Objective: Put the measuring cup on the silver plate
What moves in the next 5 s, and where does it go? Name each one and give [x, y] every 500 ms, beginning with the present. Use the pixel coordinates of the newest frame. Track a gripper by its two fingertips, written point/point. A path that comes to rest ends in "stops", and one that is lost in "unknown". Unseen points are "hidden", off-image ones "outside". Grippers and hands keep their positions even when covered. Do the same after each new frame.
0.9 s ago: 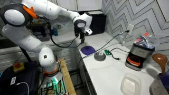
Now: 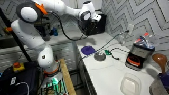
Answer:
gripper: [98, 33]/[97, 29] [103, 33]/[102, 29] [110, 35]/[108, 32] [108, 37]/[107, 35] [108, 37]/[107, 36] [110, 39]/[107, 38] [111, 39]/[107, 38] [110, 39]/[106, 38] [110, 41]/[107, 39] [111, 42]/[108, 40] [110, 43]/[109, 42]

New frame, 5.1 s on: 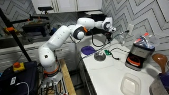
clear measuring cup: [108, 41] [107, 39] [106, 36] [100, 37] [97, 39] [97, 45] [99, 45] [101, 46] [103, 53] [101, 56] [101, 56]
gripper: [110, 43]/[109, 42] [110, 39]/[110, 39] [108, 35]/[107, 35] [101, 36]/[101, 36] [98, 39]/[98, 39] [97, 44]/[97, 44] [97, 44]/[97, 44] [102, 44]/[102, 44] [103, 52]/[103, 52] [103, 55]/[103, 55] [104, 55]/[104, 55]

